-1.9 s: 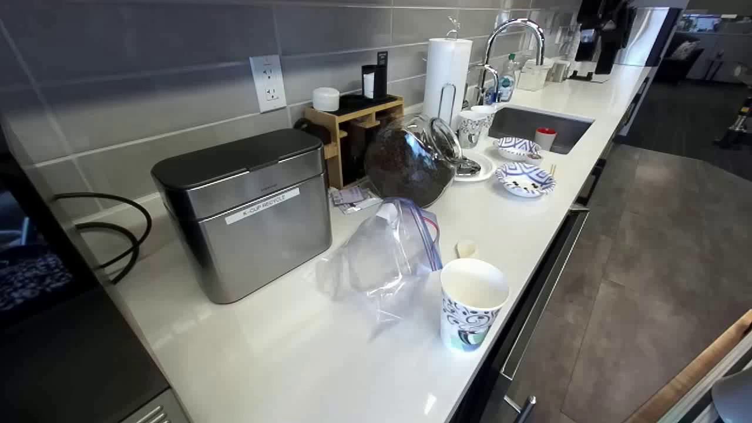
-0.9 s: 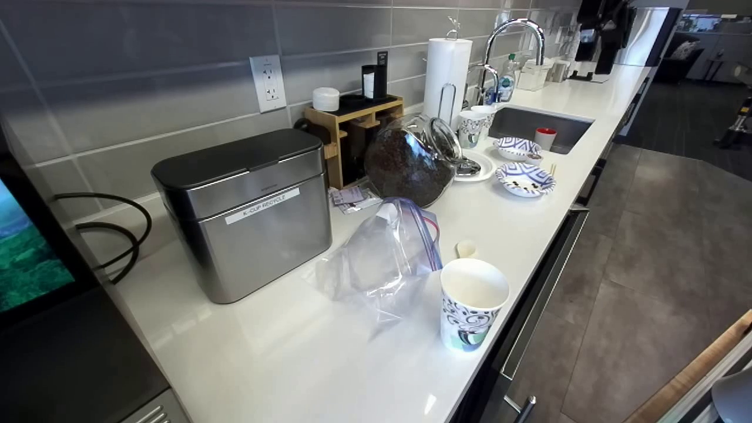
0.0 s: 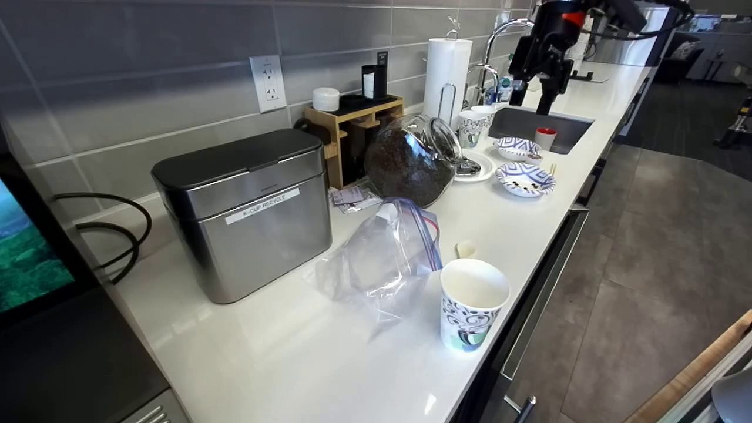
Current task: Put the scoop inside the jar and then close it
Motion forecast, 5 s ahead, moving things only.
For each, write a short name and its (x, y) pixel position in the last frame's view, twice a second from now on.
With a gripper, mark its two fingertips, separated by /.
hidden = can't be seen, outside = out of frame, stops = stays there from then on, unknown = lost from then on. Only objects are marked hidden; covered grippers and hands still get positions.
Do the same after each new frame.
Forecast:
gripper: (541, 116)/(517, 107) (524, 140)/(500, 136) (524, 139)/(500, 134) (517, 148)/(497, 146) (502, 160)/(489, 155) (495, 168)/(486, 162) (488, 166)/(482, 155) (479, 168)/(474, 155) (470, 170)/(465, 155) (461, 172)/(459, 163) (464, 171)/(463, 171)

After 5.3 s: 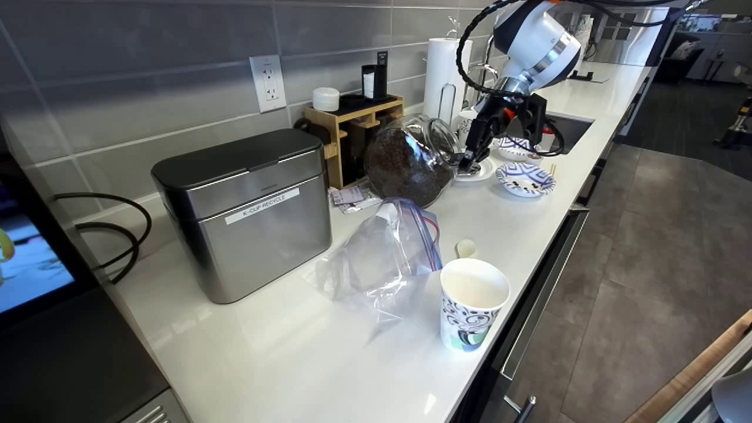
metal scoop: (448, 157) (448, 157) (447, 157) (447, 157) (447, 157) (447, 157) (447, 157) (448, 156) (447, 150) (440, 149) (433, 148)
gripper: (464, 171)/(463, 170) (464, 170)/(464, 169) (463, 164)/(462, 160) (461, 164)/(460, 160) (465, 165)/(461, 148) (469, 171)/(463, 153) (466, 169)/(465, 164) (467, 168)/(467, 167) (466, 159)/(466, 159) (457, 152)/(457, 152) (448, 152)/(448, 151)

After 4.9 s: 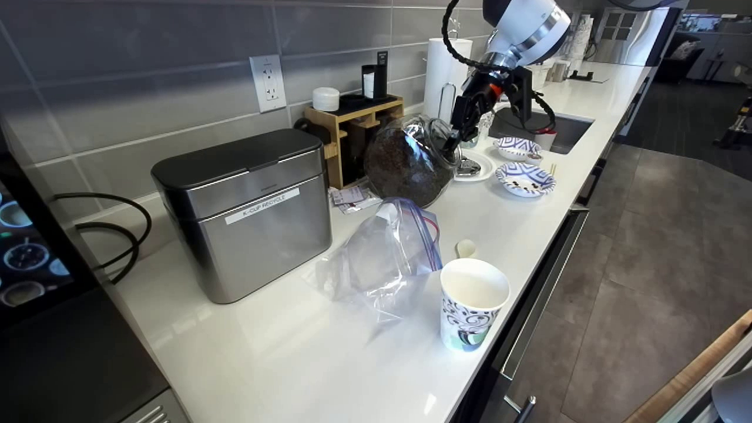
gripper: (450, 151)/(450, 150) (444, 155)/(444, 155) (442, 156)/(442, 156) (444, 158)/(437, 149) (456, 154)/(441, 139) (466, 152)/(449, 140) (495, 137)/(476, 131) (505, 125)/(483, 128) (502, 136)/(478, 140) (498, 146)/(473, 150) (485, 145)/(461, 149)

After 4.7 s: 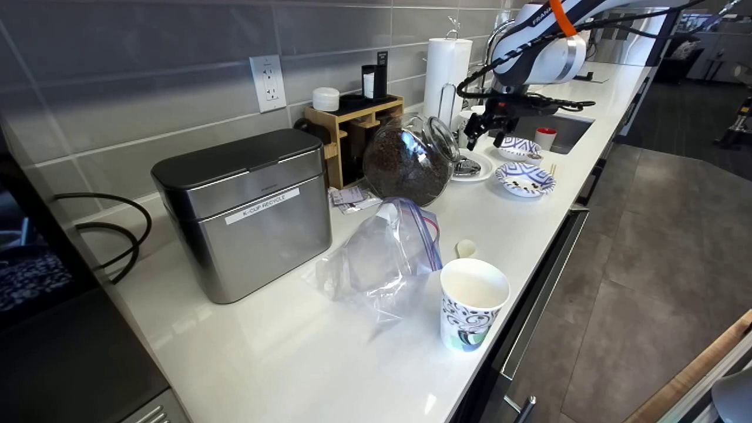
gripper: (494, 146)/(470, 149) (481, 148)/(457, 151) (472, 152)/(452, 155) (467, 155)/(447, 158) (461, 159)/(451, 161) (457, 158)/(455, 159) (468, 156)/(451, 158) (473, 156)/(451, 159) (469, 159)/(452, 162) (472, 160)/(452, 164) (470, 163)/(458, 165)

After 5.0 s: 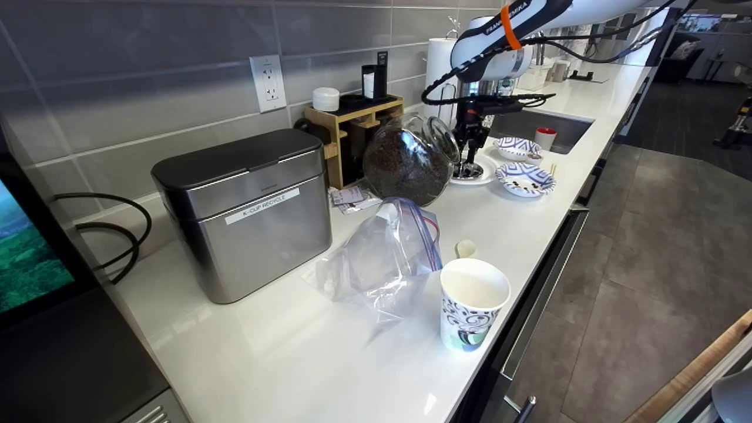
round metal jar lid: (464, 169) (464, 169) (464, 169) (464, 166) (469, 151) (479, 140) (489, 129) (482, 124) (470, 122) (461, 125) (455, 130)
gripper: (470, 163)/(458, 165) (475, 159)/(453, 164) (470, 163)/(459, 166) (470, 160)/(459, 163) (474, 144)/(463, 147) (492, 133)/(480, 136) (505, 125)/(493, 126) (496, 121)/(486, 120) (484, 121)/(475, 118) (476, 125)/(468, 122) (470, 129)/(462, 126)

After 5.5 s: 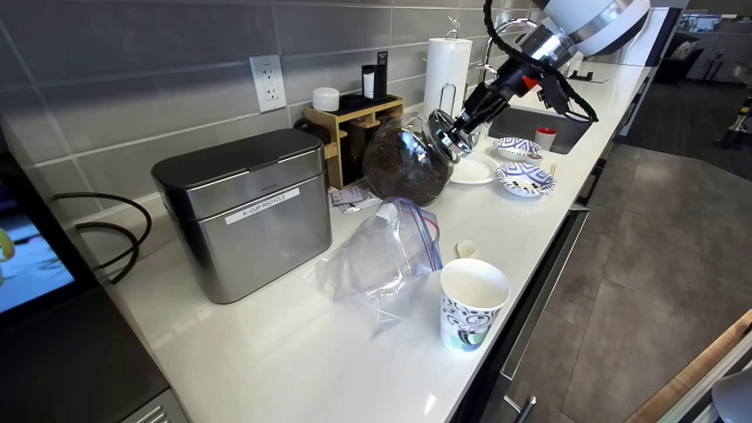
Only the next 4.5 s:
gripper: (464, 132)/(456, 129) (459, 131)/(451, 129) (458, 135)/(450, 133) (457, 136)/(449, 133) (457, 139)/(447, 135) (459, 140)/(446, 134) (465, 142)/(445, 132) (474, 134)/(455, 127) (489, 122)/(474, 111) (517, 104)/(501, 100)

